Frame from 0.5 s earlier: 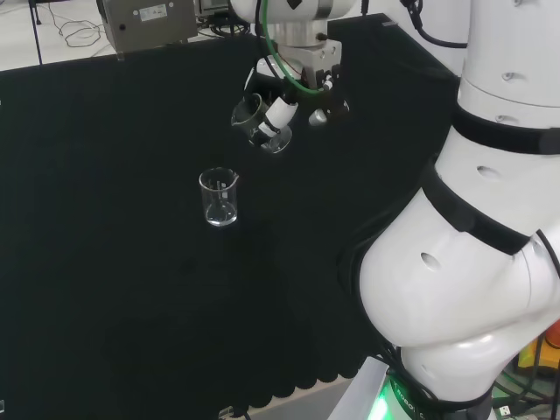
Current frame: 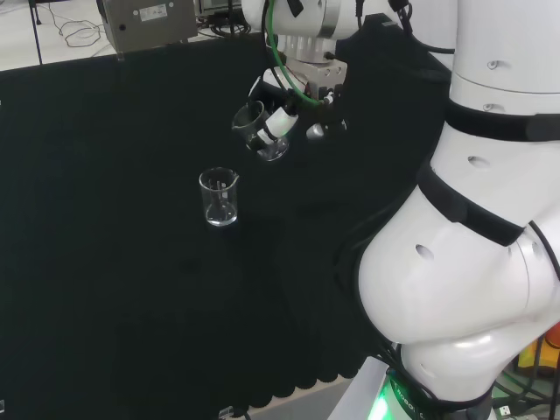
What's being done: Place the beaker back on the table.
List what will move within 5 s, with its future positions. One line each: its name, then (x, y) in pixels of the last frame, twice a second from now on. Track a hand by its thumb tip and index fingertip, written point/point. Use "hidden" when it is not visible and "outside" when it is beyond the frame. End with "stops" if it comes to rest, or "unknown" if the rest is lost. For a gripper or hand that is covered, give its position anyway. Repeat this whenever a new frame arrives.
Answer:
clear glass beaker: (261, 132) (255, 137) (250, 143) (241, 149) (244, 151) (246, 154) stops
five-fingered robot hand: (250, 146)/(247, 111) (248, 150)/(244, 117) (246, 154)/(241, 123) (235, 160)/(229, 129) (238, 162)/(233, 132) (241, 165)/(236, 135) (244, 167)/(240, 138) (237, 169)/(235, 141) (239, 169)/(235, 141) (241, 166)/(235, 130) (246, 151)/(237, 113)

